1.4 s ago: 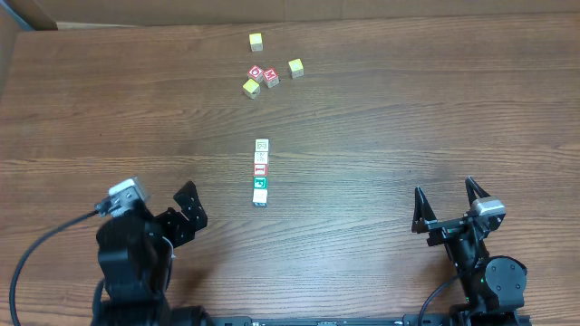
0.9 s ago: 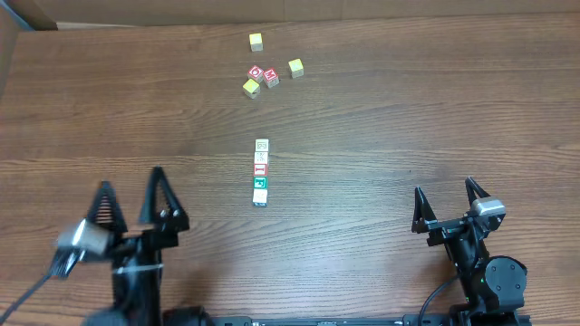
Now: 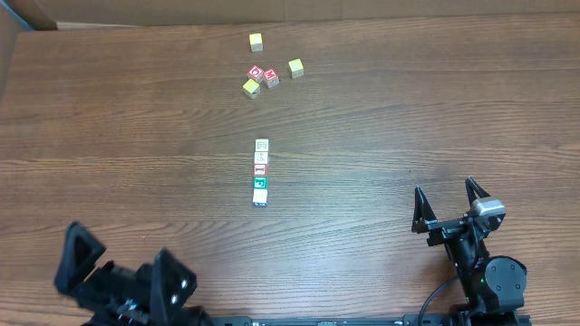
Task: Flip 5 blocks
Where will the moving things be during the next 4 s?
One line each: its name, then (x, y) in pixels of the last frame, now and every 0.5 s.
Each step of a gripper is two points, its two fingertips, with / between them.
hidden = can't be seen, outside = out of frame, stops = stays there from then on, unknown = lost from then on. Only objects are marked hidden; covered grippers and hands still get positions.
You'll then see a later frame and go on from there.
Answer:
robot's left gripper: (77, 222)/(154, 246) (120, 189)/(179, 202) (149, 179)/(195, 179) (164, 193)/(210, 190) stops

